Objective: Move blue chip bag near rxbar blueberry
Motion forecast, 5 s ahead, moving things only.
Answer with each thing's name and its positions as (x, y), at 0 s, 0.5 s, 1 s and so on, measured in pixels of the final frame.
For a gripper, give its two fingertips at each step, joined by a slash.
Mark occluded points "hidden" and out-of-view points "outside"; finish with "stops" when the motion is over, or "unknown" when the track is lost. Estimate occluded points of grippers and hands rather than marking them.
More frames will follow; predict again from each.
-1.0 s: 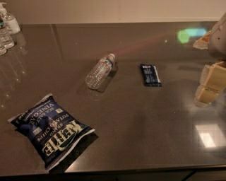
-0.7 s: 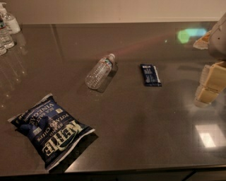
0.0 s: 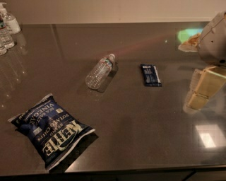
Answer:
robot gripper with yellow fingers: (188, 111)/(179, 48) (165, 120)/(156, 54) (142, 129)/(134, 60) (122, 137)/(117, 68) (105, 143)/(103, 76) (92, 147)/(93, 81) (78, 151)/(83, 87) (69, 154)/(73, 91) (63, 156)/(67, 95) (62, 152)/(65, 99) (67, 141)/(69, 107)

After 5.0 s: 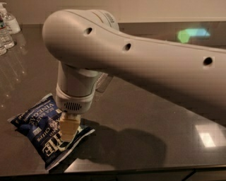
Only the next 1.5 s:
robot gripper with yellow fingers: (67, 141)/(69, 107) (74, 124)/(74, 112) (79, 113)/(79, 108) (82, 108)/(82, 103)

